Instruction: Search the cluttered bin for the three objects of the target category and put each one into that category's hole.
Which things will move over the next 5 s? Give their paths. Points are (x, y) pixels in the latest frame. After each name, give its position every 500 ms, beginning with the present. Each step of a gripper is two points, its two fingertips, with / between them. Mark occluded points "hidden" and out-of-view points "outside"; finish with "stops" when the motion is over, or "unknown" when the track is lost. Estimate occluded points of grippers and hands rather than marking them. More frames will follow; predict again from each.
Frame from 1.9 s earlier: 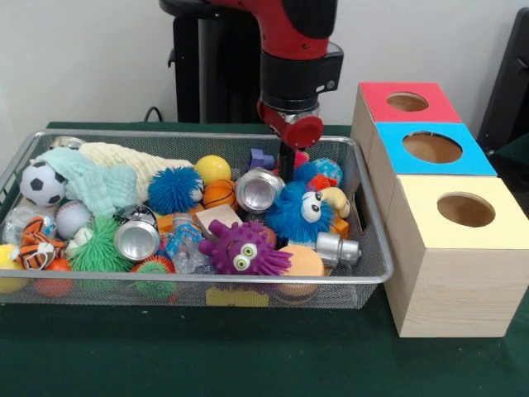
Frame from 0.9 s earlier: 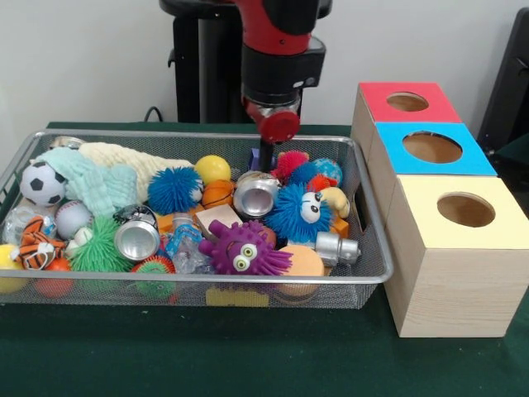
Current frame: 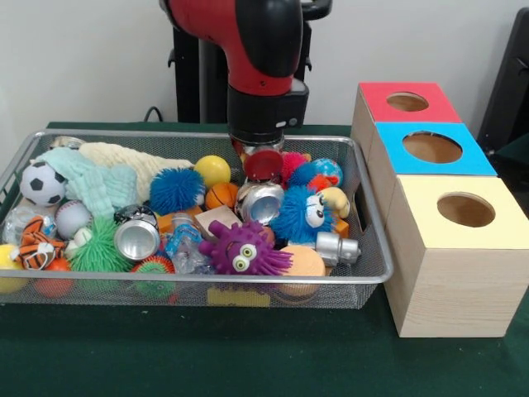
crushed silver can: (260, 202) (267, 200) (235, 194) (205, 188) (182, 194) stops
gripper: (248, 201)/(248, 201) (263, 199)/(263, 199) (273, 194)/(273, 194) (270, 216)/(270, 216) (263, 224)/(263, 224) (242, 172)/(242, 172) (327, 90)/(327, 90) (400, 24)/(400, 24) (345, 59)/(345, 59) (357, 83)/(357, 83) (374, 113)/(374, 113)

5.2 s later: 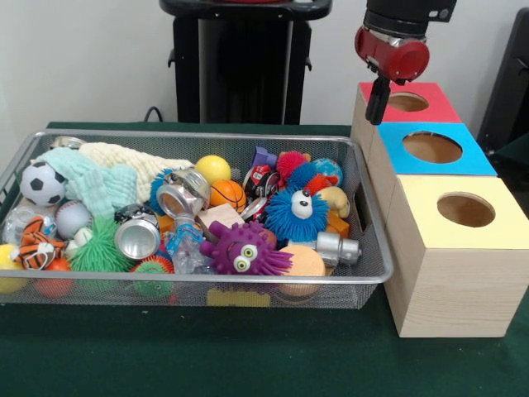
multicolored spiky caterpillar toy: (305, 175) (305, 175) (305, 175) (305, 175) (305, 175) (305, 175) (304, 175) (301, 175) (300, 175) (292, 172) (262, 160)
gripper: (369, 116)/(369, 116) (361, 107)/(361, 107) (362, 100)/(362, 100) (326, 125)/(326, 125) (292, 136)/(292, 136) (320, 162)/(320, 162) (332, 166)/(332, 166) (332, 200)/(332, 200) (333, 200)/(333, 200) (324, 185)/(324, 185) (259, 146)/(259, 146)

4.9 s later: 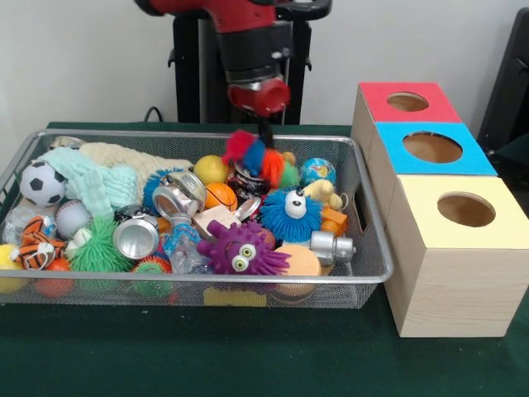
gripper: (269, 154)/(269, 154) (265, 146)/(265, 146) (281, 143)/(281, 143) (251, 124)/(251, 124) (212, 131)/(212, 131) (190, 141)/(190, 141) (114, 126)/(114, 126) (12, 125)/(12, 125) (54, 158)/(54, 158) (125, 170)/(125, 170) (102, 181)/(102, 181)

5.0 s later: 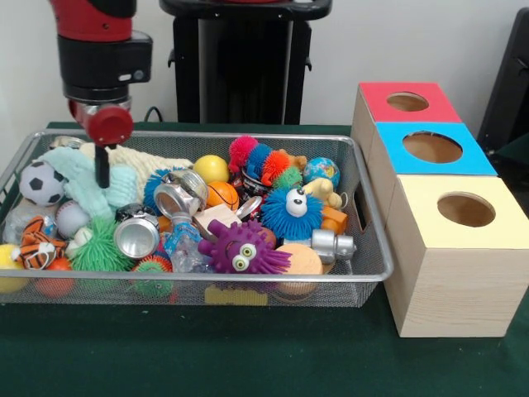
gripper: (102, 181)/(102, 181) (63, 169)/(63, 169) (56, 133)/(56, 133) (106, 161)/(106, 161) (107, 156)/(107, 156) (59, 125)/(59, 125) (52, 125)/(52, 125) (76, 131)/(76, 131) (68, 129)/(68, 129) (50, 123)/(50, 123) (38, 116)/(38, 116)

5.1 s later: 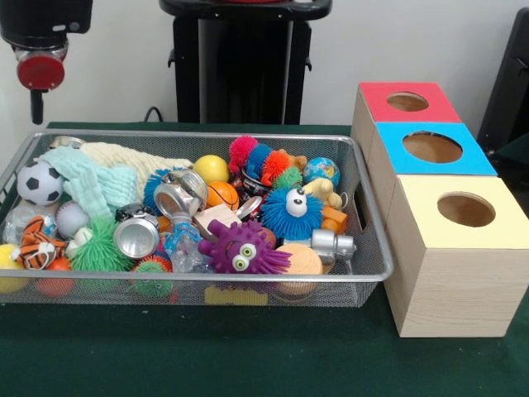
crushed silver can: (180, 194) (180, 194) (180, 194) (180, 194) (180, 194) (180, 194) (180, 194) (180, 194) (180, 194) (180, 194) (191, 197)
mint green cloth: (90, 182) (90, 182) (90, 182) (90, 182) (90, 182) (90, 182) (96, 180) (103, 183) (103, 189) (104, 188) (144, 196)
gripper: (34, 116)/(34, 116) (0, 133)/(0, 133) outside (15, 132)/(15, 132) (18, 134)/(18, 134) (23, 152)/(23, 152) (45, 159)/(45, 159) (66, 170)/(66, 170) (62, 196)/(62, 196) (70, 192)/(70, 192) (136, 200)/(136, 200)

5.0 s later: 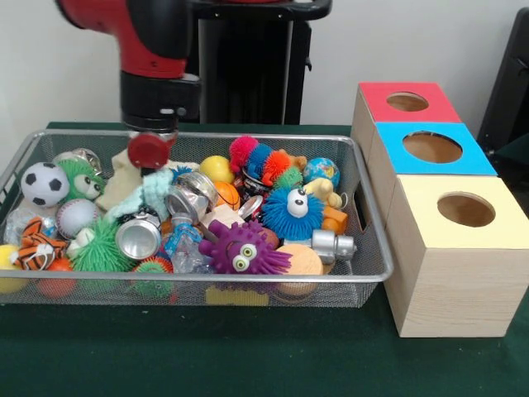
crushed silver can: (191, 197) (195, 198) (196, 198) (198, 196) (210, 199) (223, 197) (219, 197) (210, 198) (203, 198) stops
multicolored spiky caterpillar toy: (266, 163) (272, 160) (272, 160) (273, 160) (279, 158) stops
cream cloth: (141, 176) (141, 177) (142, 177) (146, 174) (165, 156) (216, 128) (218, 123) (193, 123) (177, 123) (172, 110) (166, 110)
mint green cloth: (144, 196) (147, 195) (148, 195) (151, 193) (178, 175) (210, 162) (210, 160) (197, 166) (187, 169) stops
small soccer ball: (45, 184) (31, 184) (25, 183) stops
gripper: (136, 200)/(136, 200) (151, 206)/(151, 206) (153, 206)/(153, 206) (158, 203)/(158, 203) (191, 168)/(191, 168) (265, 117)/(265, 117) (260, 80)/(260, 80) (213, 60)/(213, 60) (194, 62)/(194, 62) (185, 36)/(185, 36) (156, 38)/(156, 38)

